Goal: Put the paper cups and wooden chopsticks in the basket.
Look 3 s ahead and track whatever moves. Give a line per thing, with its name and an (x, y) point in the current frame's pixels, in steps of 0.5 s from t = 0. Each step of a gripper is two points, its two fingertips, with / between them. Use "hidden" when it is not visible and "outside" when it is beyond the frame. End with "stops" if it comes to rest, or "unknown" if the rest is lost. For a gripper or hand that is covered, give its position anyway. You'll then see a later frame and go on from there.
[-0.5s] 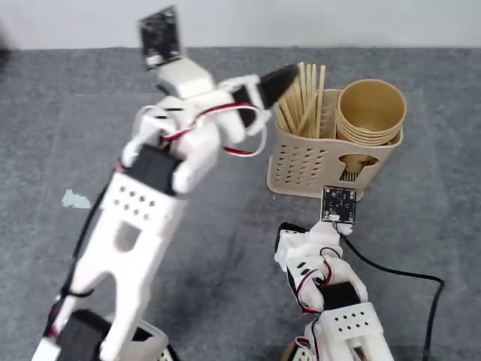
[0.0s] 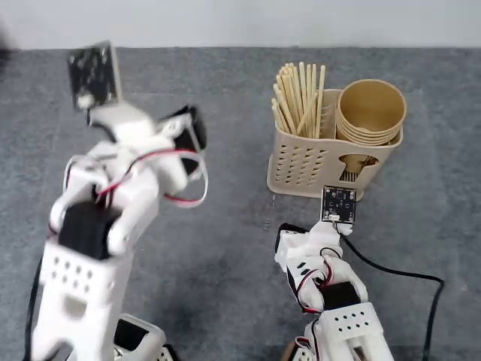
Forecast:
left gripper: (195, 108)/(191, 106) (161, 155)/(157, 154) (154, 185)/(149, 185) (161, 210)/(156, 210) (158, 240)/(153, 240) (142, 257)/(136, 257) (141, 257)/(135, 258)
right gripper: (282, 226)/(286, 223) (299, 213)/(303, 210) (301, 210)/(305, 208) (294, 220)/(298, 218) (292, 250)/(297, 247) (302, 271)/(307, 268) (302, 271)/(307, 268)

